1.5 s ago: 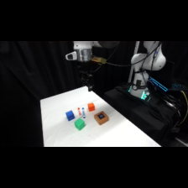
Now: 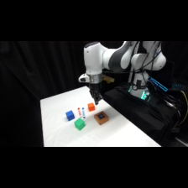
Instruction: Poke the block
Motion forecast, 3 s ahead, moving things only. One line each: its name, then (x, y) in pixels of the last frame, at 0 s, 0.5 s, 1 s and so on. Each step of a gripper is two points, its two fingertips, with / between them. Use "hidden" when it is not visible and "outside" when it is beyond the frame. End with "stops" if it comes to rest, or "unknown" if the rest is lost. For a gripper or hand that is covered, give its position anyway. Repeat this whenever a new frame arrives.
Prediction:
black robot gripper: (96, 104)/(97, 105) (98, 108)/(99, 109) (100, 113)/(101, 114) (100, 114)/(102, 115) (99, 107)/(103, 110) (98, 101)/(103, 104) (98, 97)/(103, 101)

